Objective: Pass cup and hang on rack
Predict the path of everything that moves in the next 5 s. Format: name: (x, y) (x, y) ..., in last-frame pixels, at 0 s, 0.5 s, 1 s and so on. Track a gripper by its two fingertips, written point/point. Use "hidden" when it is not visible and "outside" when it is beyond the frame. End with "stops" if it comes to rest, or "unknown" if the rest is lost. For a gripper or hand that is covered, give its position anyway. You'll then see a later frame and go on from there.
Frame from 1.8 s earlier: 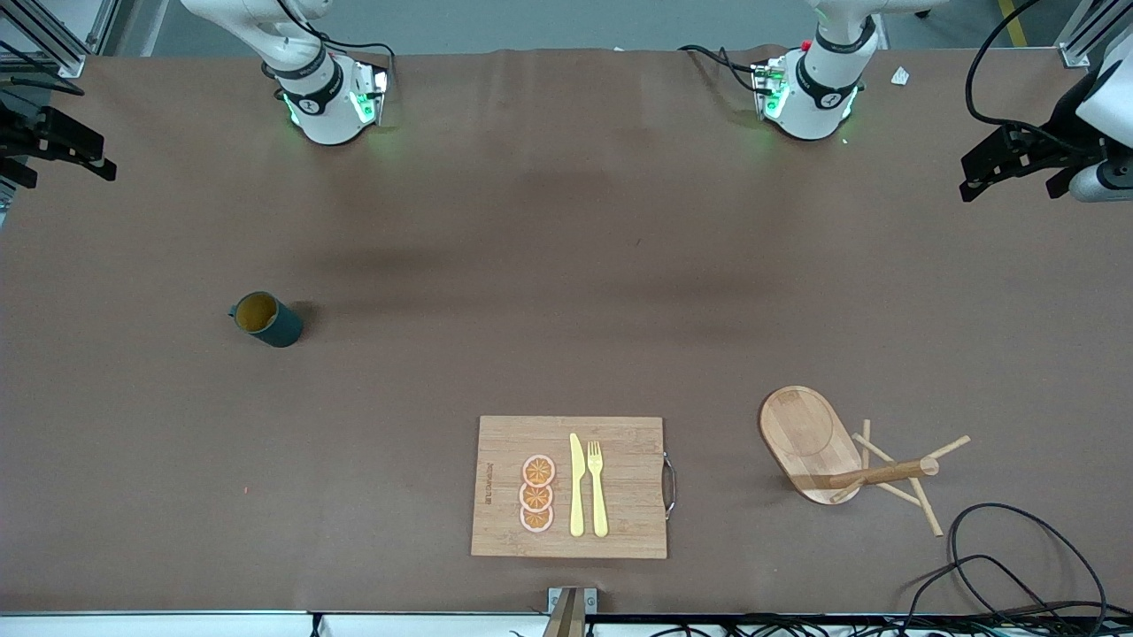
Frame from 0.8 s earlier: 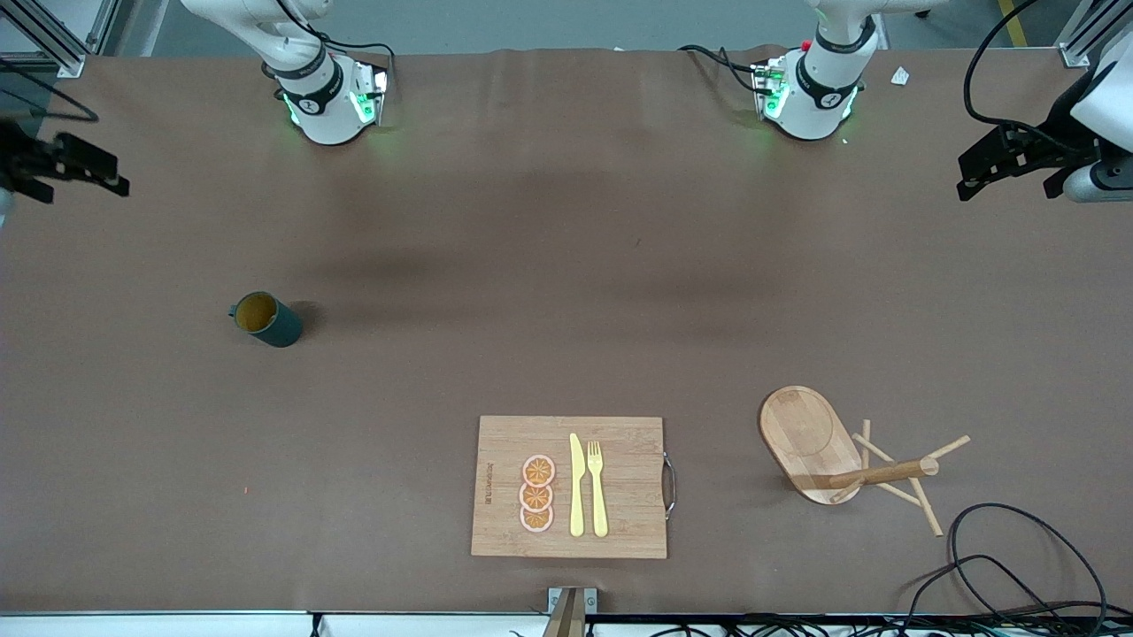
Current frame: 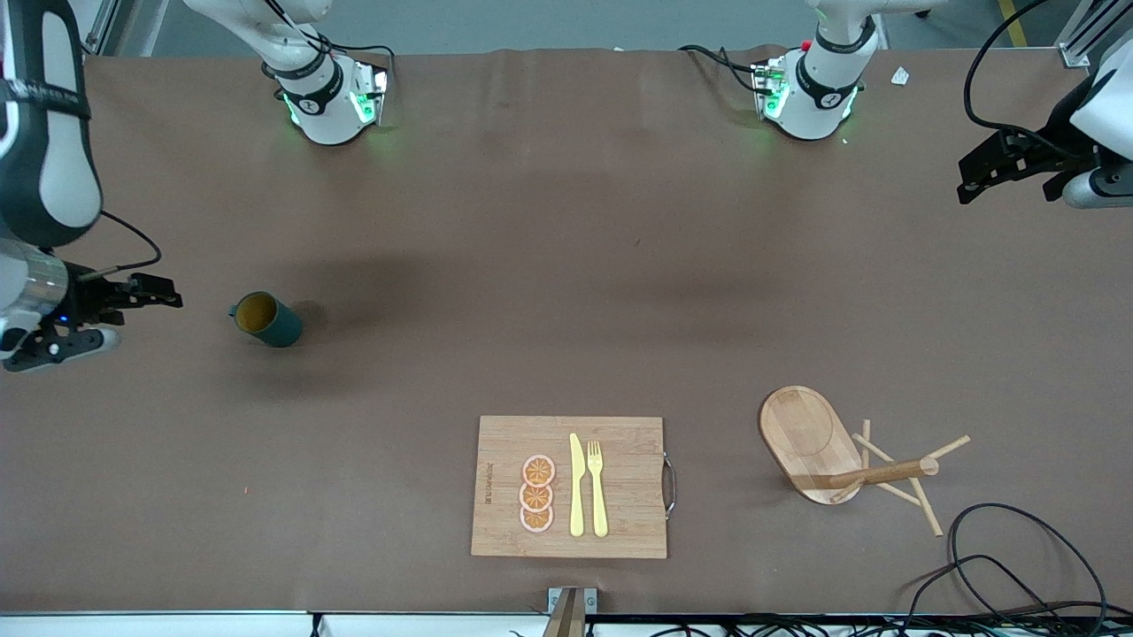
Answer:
dark teal cup: (267, 320) (267, 320) (267, 320) (271, 320) (302, 318) (380, 306) (484, 282) (567, 266) (594, 271) stops
robot's left gripper: (963, 198)/(1042, 195) (962, 199)/(1040, 195) (965, 199)/(1043, 196) (966, 198)/(1045, 196) (967, 199)/(1045, 196) (966, 200)/(1045, 198) (970, 216)/(1048, 213) (983, 237)/(1058, 232) (921, 241)/(993, 238) (816, 226)/(885, 215) (732, 200)/(796, 180)
robot's right gripper: (123, 318)/(177, 302) (183, 333)/(227, 312) (215, 338)/(257, 318) (244, 332)/(254, 327) (270, 324)/(271, 323) (355, 311)/(357, 310) (464, 279)/(466, 279) (554, 267)/(556, 267) (573, 274)/(575, 274) (559, 279)/(582, 280) (522, 281)/(572, 281)

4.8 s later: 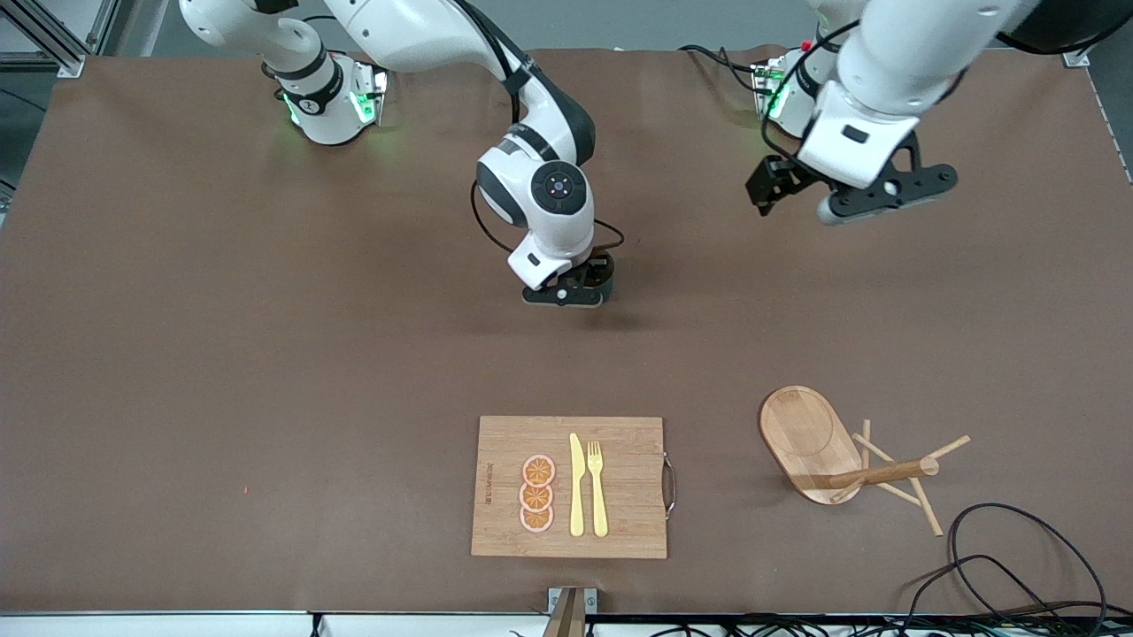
robot's left gripper: (762, 209)/(828, 193) (719, 201)/(781, 178) (641, 208)/(695, 178) (575, 233)/(618, 201) (548, 242)/(585, 212) (549, 254)/(582, 226) (559, 269)/(587, 244) (562, 273)/(584, 252) (569, 270)/(579, 261) (571, 280)/(578, 274) (573, 291)/(581, 284)
robot's right gripper: (546, 280)/(587, 282) (468, 293)/(521, 289) (322, 318)/(378, 310) (178, 297)/(241, 293) (110, 293)/(179, 290) (63, 284)/(134, 284) (69, 274)/(141, 273) (78, 268)/(148, 267) (94, 246)/(166, 243) (65, 200)/(139, 200) (59, 176)/(131, 175)

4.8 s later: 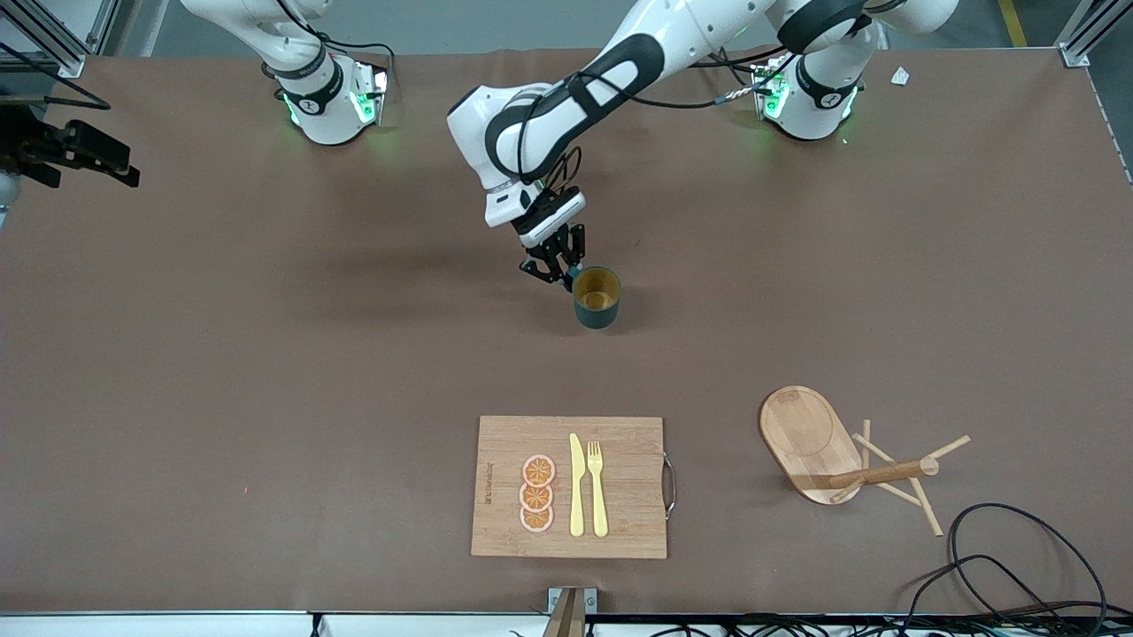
dark teal cup: (597, 297) (619, 281) (641, 265) (720, 296) (792, 342) (818, 382) (823, 409) (826, 422) (829, 428) (840, 434) (852, 437)
robot's left gripper: (572, 291)/(581, 284) (580, 281)/(589, 273) (601, 260)/(608, 250) (675, 276)/(681, 264) (774, 331)/(778, 317) (813, 370)/(814, 356) (835, 405)/(833, 390) (840, 417)/(837, 402) (838, 422)/(836, 408) (856, 431)/(852, 416) (863, 434)/(860, 420)

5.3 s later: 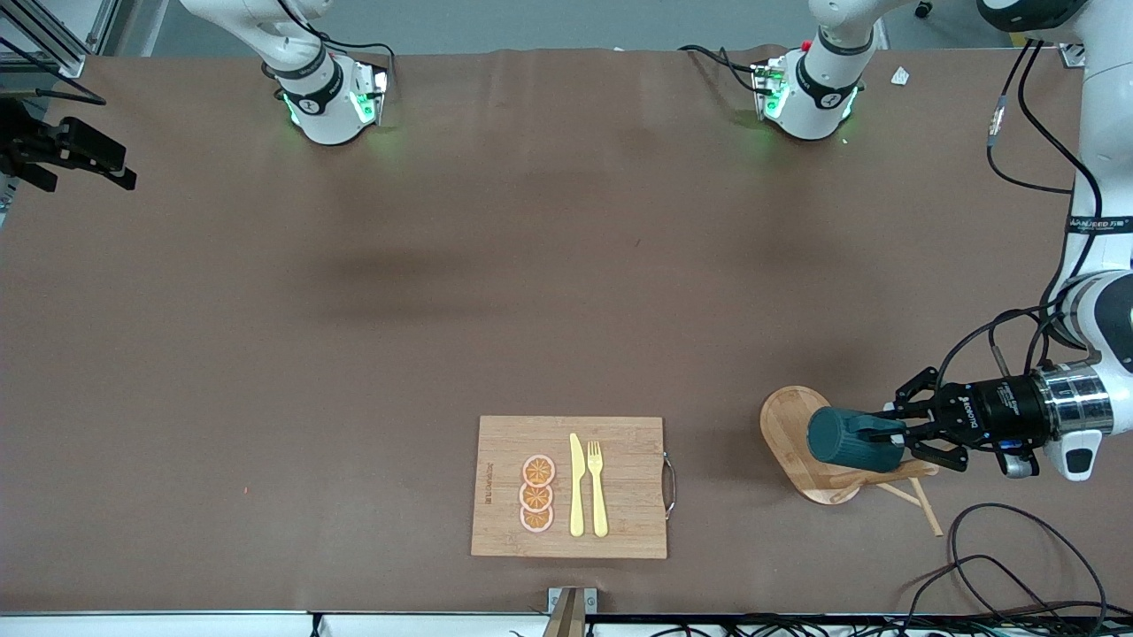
robot's left gripper: (871, 437)/(868, 423) (876, 438)/(871, 424) (871, 439)/(867, 425) (890, 461)/(873, 407) (916, 457)/(897, 396) (914, 402)/(915, 348) (920, 337)/(966, 306) (954, 299)/(1024, 282) (945, 249)/(1026, 238) (948, 205)/(1026, 198) (951, 190)/(1028, 183)

